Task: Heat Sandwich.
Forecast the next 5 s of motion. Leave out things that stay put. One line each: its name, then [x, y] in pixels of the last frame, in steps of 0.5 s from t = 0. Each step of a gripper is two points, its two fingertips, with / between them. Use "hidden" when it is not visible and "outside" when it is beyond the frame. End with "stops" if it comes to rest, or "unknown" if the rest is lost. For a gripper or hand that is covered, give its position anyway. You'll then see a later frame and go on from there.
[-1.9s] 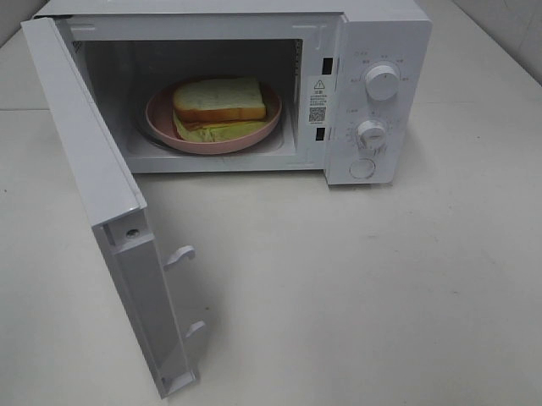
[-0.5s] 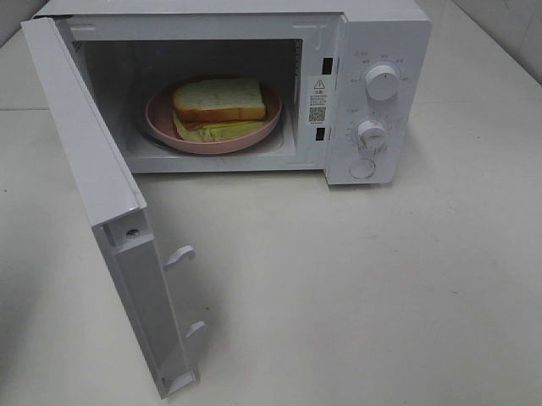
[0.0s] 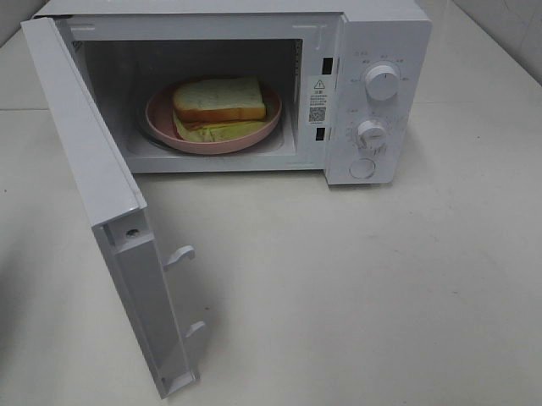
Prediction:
white microwave door: [103, 191] [103, 191] [103, 191] [160, 159] [190, 124] [195, 110] [195, 109] [195, 105] stops
left gripper: outside outside [10, 110]/[15, 124] [86, 107]/[90, 119] [163, 104]/[167, 116] [232, 91]/[236, 102] [271, 74]/[276, 84] [291, 63]/[297, 71] [303, 63]/[309, 70] [301, 71]/[307, 77] [274, 90]/[281, 96]

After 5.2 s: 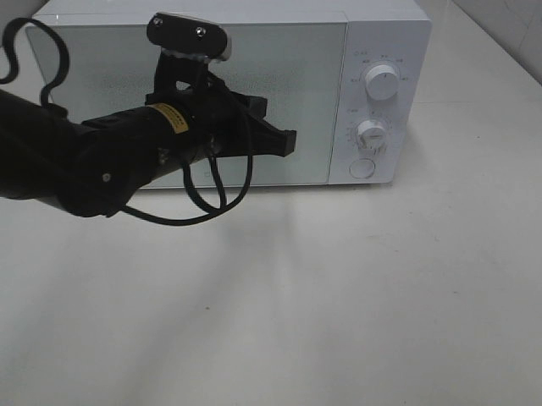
left gripper: [259, 100]/[266, 107] [201, 135]/[211, 142] [143, 170]/[155, 178] [108, 191]/[122, 200] outside outside outside outside outside outside outside

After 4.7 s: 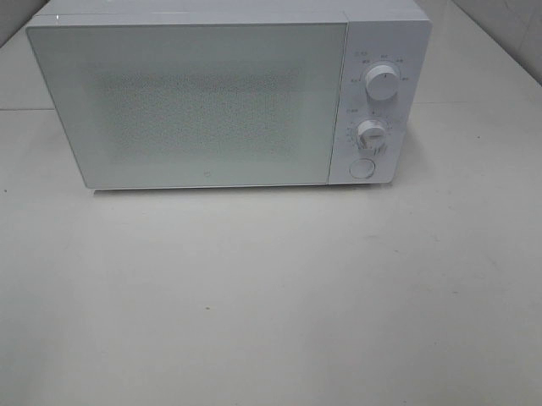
right gripper: outside outside outside outside outside outside [491, 91]/[528, 68] [450, 107]/[489, 93] [402, 125]/[441, 124] [386, 141]/[423, 149] [381, 165]/[419, 171]

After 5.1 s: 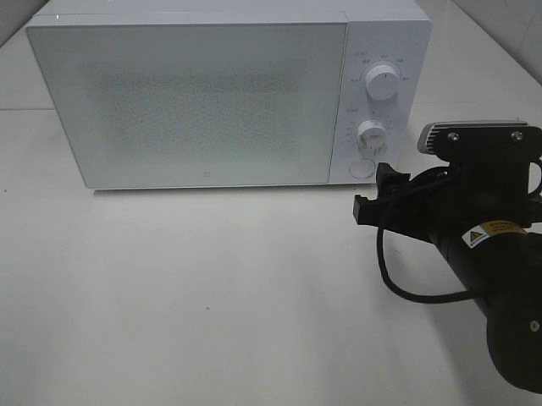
right gripper: [380, 170]/[418, 176] [374, 166]/[412, 172] [359, 147]/[399, 149] [346, 138]/[390, 138] [346, 133]/[390, 133] [348, 133]/[389, 133] [356, 134]/[385, 134] [359, 129]/[383, 139] [361, 125]/[381, 143] [366, 122]/[376, 146] [373, 120]/[369, 148]

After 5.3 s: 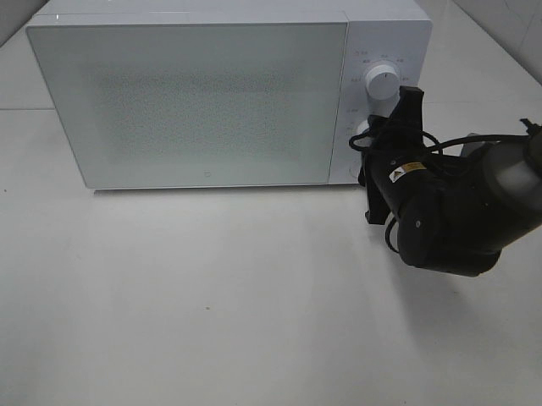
right gripper: [374, 120]/[368, 148] [374, 120]/[368, 148] [376, 110]/[367, 160] [367, 116]/[371, 164] [346, 156]/[366, 169] [333, 233]/[340, 188] [355, 249]/[343, 198] [412, 242]/[426, 197] [451, 237]/[486, 198] outside outside

